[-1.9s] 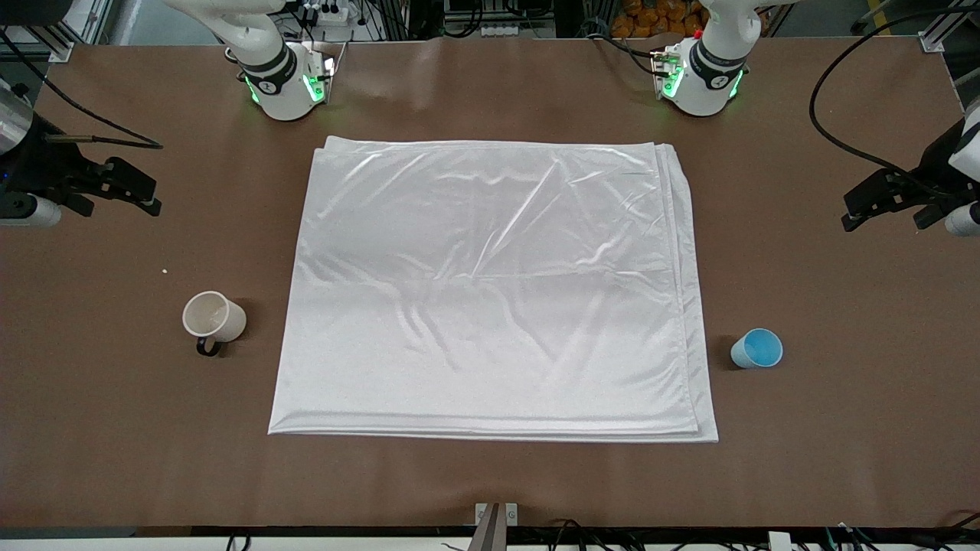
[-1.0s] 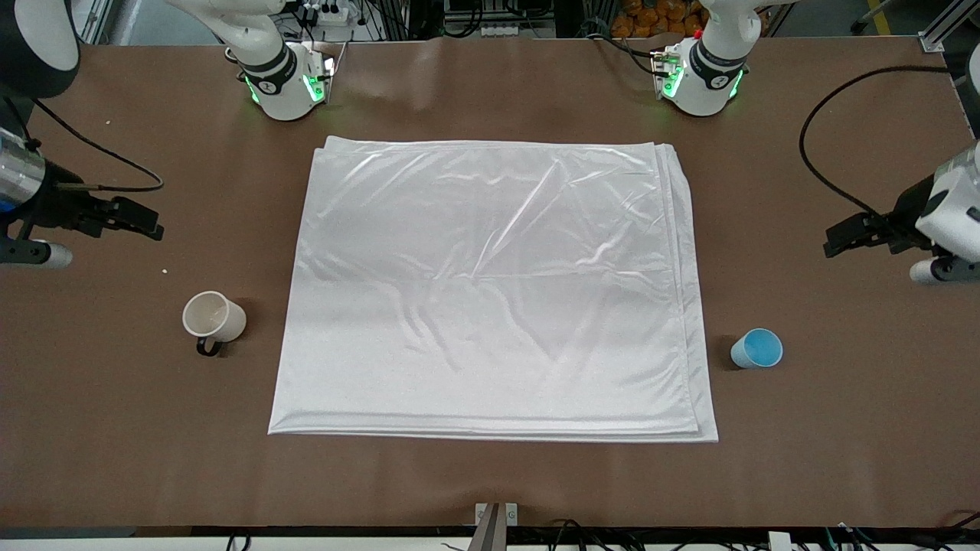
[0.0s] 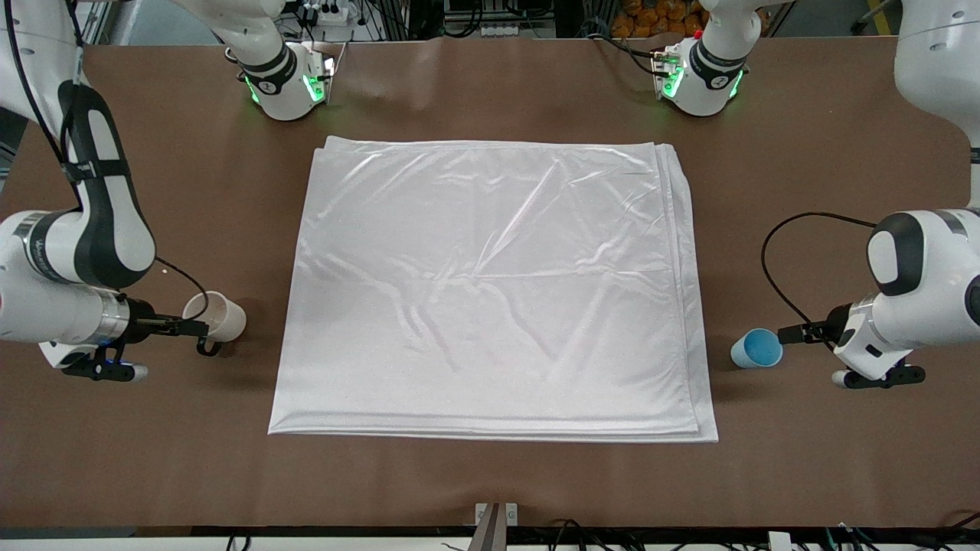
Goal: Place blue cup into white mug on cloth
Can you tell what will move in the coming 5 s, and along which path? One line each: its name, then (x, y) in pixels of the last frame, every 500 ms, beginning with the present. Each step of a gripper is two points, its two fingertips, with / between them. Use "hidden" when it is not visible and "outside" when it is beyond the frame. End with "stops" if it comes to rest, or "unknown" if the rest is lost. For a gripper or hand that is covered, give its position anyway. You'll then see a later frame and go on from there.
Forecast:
white mug: (214, 320) (214, 320) (215, 319) (216, 318) (229, 314) (266, 309) (336, 302) (404, 292) (449, 281) (467, 277) (474, 278)
blue cup: (756, 349) (756, 349) (756, 349) (756, 349) (755, 351) (756, 355) (763, 359) (774, 363) (769, 359) (737, 345) (694, 329)
robot's left gripper: (782, 339)/(827, 334) (770, 345)/(813, 340) (760, 351)/(801, 347) (763, 353)/(780, 351) (768, 353)/(770, 353) (769, 354)/(770, 354) (777, 361)/(779, 361) (791, 366)/(793, 366) (786, 365)/(788, 365) (770, 353)/(772, 353) (740, 344)/(742, 344)
robot's right gripper: (164, 325)/(205, 330) (184, 345)/(223, 349) (191, 343)/(225, 345) (208, 342)/(213, 342) (216, 338)/(221, 338) (250, 335)/(254, 336) (326, 323)/(330, 325) (385, 312)/(388, 314) (430, 297)/(433, 300) (455, 293)/(458, 296) (453, 290)/(465, 305)

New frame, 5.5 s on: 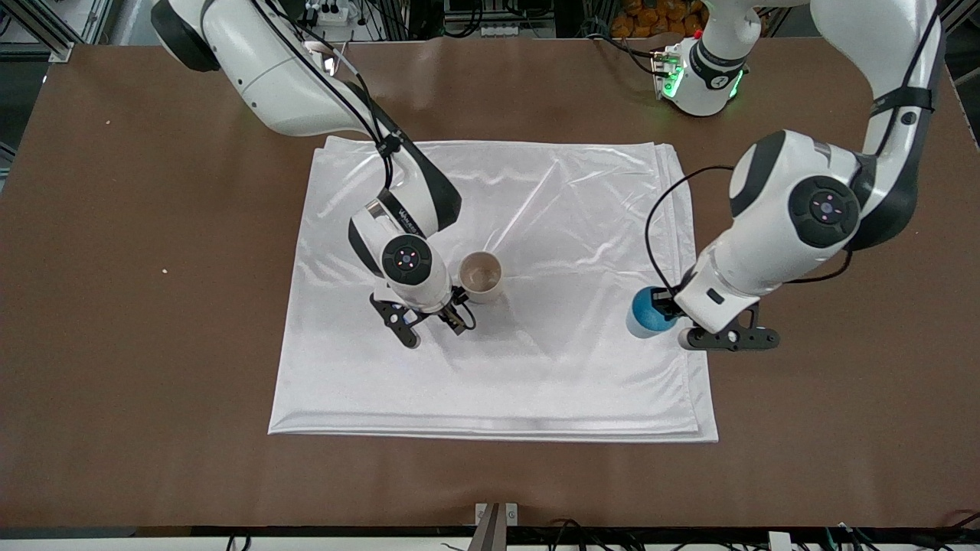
blue cup: (651, 312) (578, 284) (506, 257) (476, 256) (479, 267) (480, 274) stops
robot's left gripper: (667, 316)/(669, 316) (576, 273)/(578, 273) (519, 249)/(521, 249) (492, 253)/(494, 253) (494, 260)/(495, 260) (492, 265)/(494, 265) (470, 267)/(506, 264) (517, 238)/(570, 228) (628, 193)/(690, 180) (733, 193)/(796, 175) (783, 206)/(834, 185)
robot's right gripper: (429, 292)/(454, 323) (357, 322)/(393, 344) (271, 342)/(313, 355) (250, 302)/(293, 310) (226, 241)/(272, 250) (168, 216)/(224, 222) (132, 207)/(193, 209) (95, 204)/(158, 203) (94, 213)/(156, 209) (82, 219)/(146, 217) (82, 221)/(146, 219)

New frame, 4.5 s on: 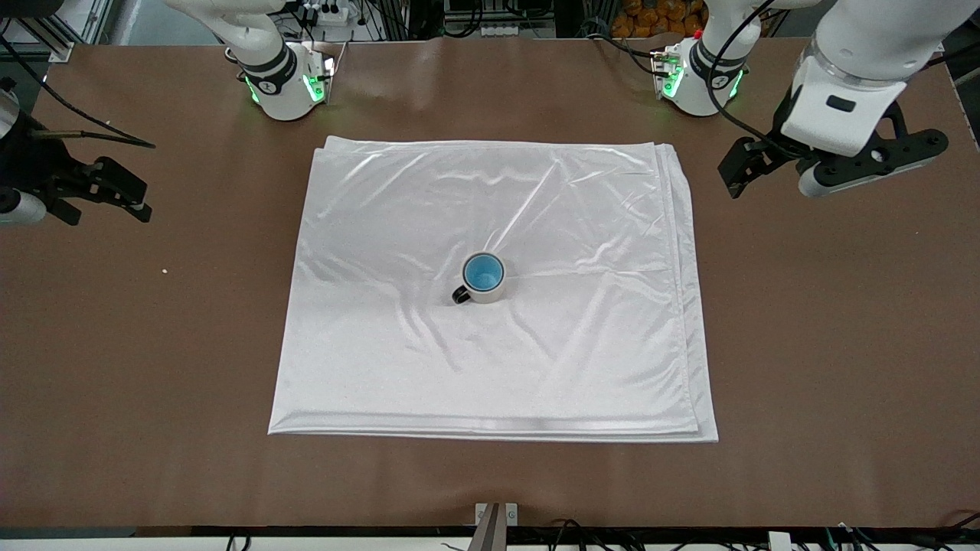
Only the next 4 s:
robot's left gripper: (733, 193)/(796, 175) (783, 206)/(834, 185) (800, 225)/(857, 215) (824, 219)/(892, 216) (844, 208)/(915, 205) (854, 187)/(927, 184) (842, 179)/(910, 177) (836, 184)/(903, 182) (835, 185)/(902, 183)

